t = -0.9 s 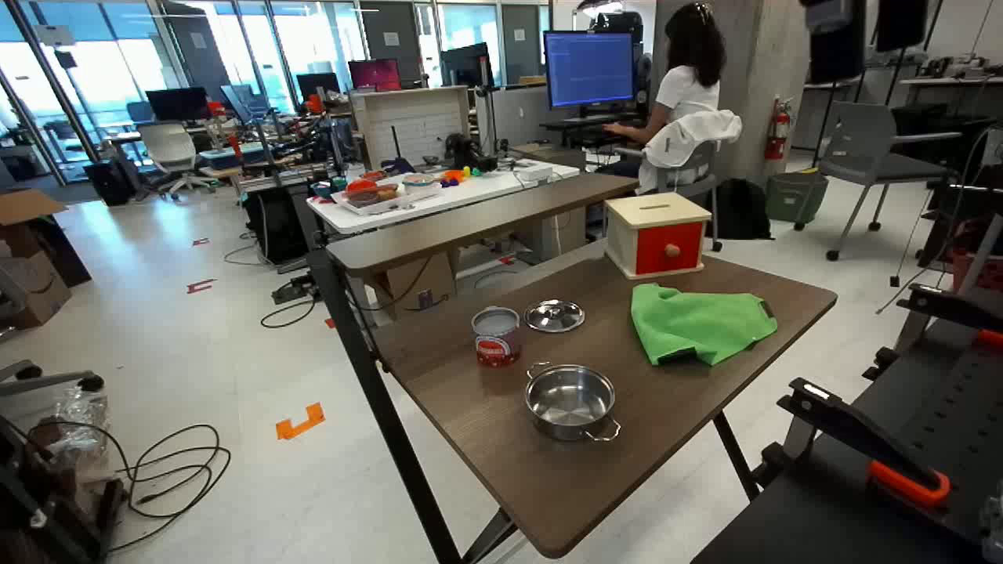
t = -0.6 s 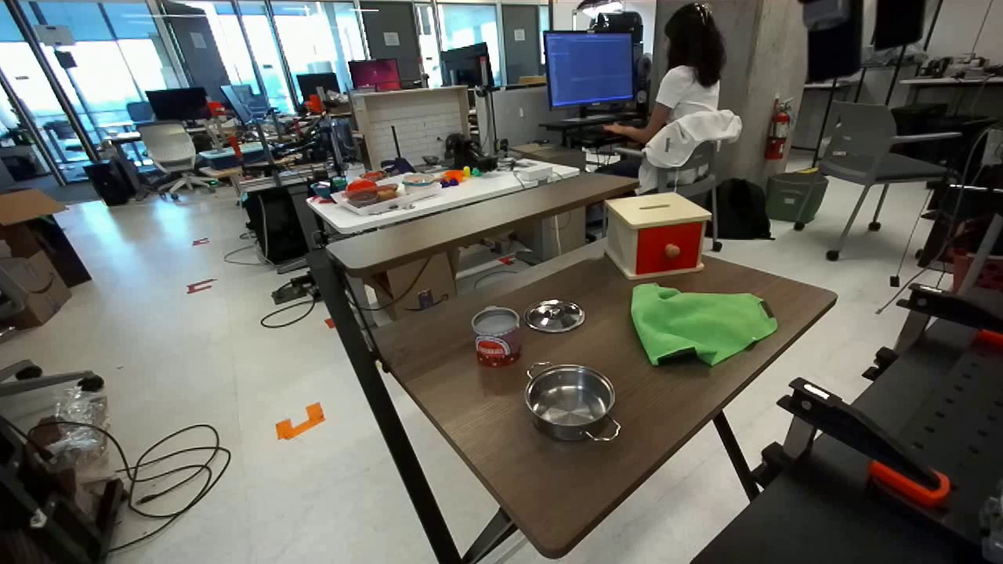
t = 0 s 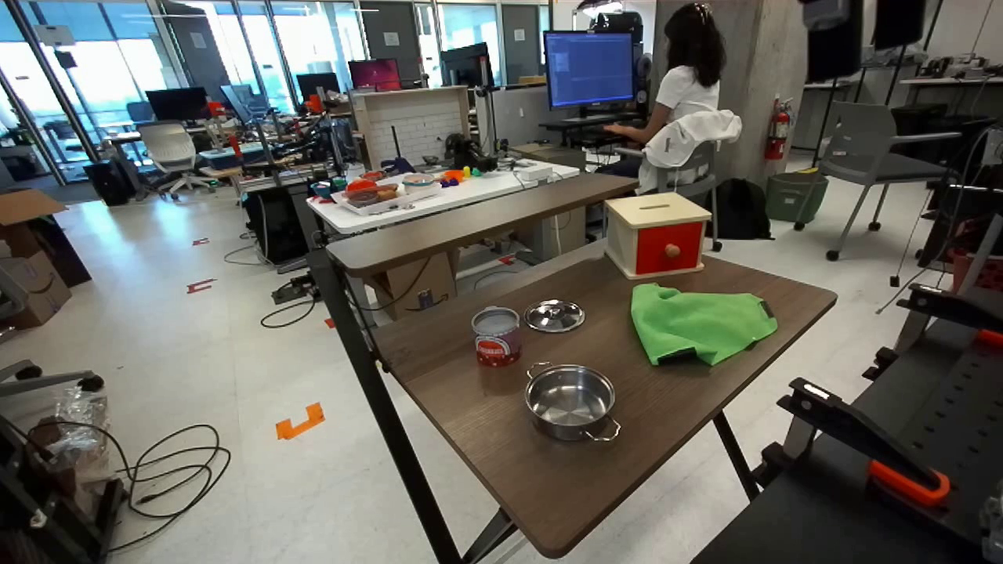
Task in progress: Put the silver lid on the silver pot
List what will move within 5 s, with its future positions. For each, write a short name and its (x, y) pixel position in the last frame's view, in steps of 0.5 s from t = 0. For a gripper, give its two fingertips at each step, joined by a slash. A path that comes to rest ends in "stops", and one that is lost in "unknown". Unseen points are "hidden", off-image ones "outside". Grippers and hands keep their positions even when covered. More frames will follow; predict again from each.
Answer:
silver pot lid: (555, 316) (555, 316) (555, 316) (555, 316) (555, 316) (555, 316) (555, 316) (555, 316) (554, 316) (558, 320) (589, 338)
gripper: (896, 43)/(838, 73) (844, 53)/(772, 70) (694, 111)/(613, 113) (649, 173)/(582, 181) (637, 219)/(579, 230) (624, 261)/(570, 273) (607, 292)/(556, 306) (586, 301)/(539, 314) (564, 306)/(545, 311) (555, 309)/(544, 311) (562, 287)/(550, 291)

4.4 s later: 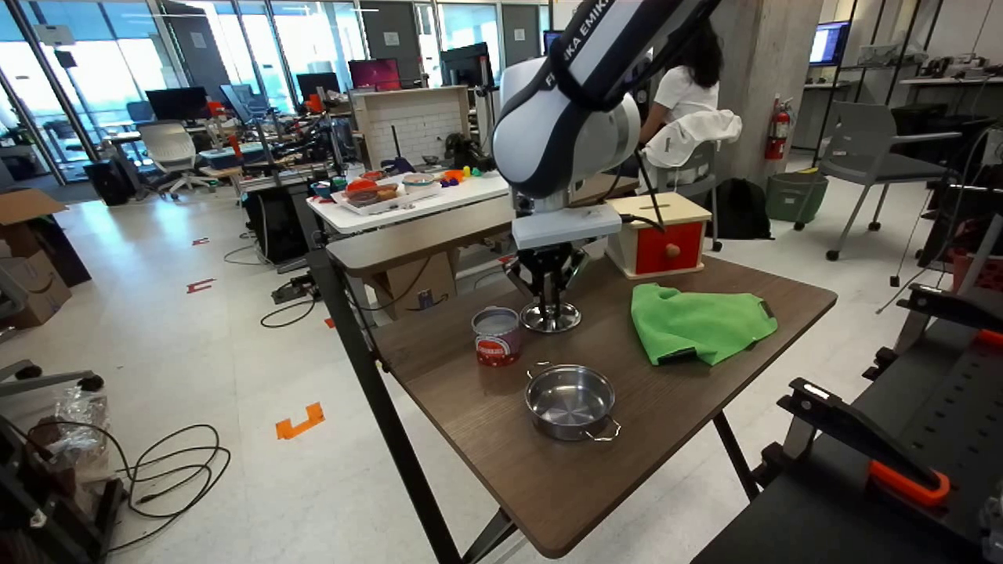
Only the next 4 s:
silver pot lid: (552, 316) (583, 334) (614, 352) (641, 369) (612, 378) (583, 387) (569, 397) stops
gripper: (556, 309)/(545, 312) (556, 291)/(545, 294) (610, 308)/(599, 314) (640, 357)/(630, 366) (607, 371)/(596, 380) (582, 374)/(570, 382) (570, 383)/(559, 391) stops

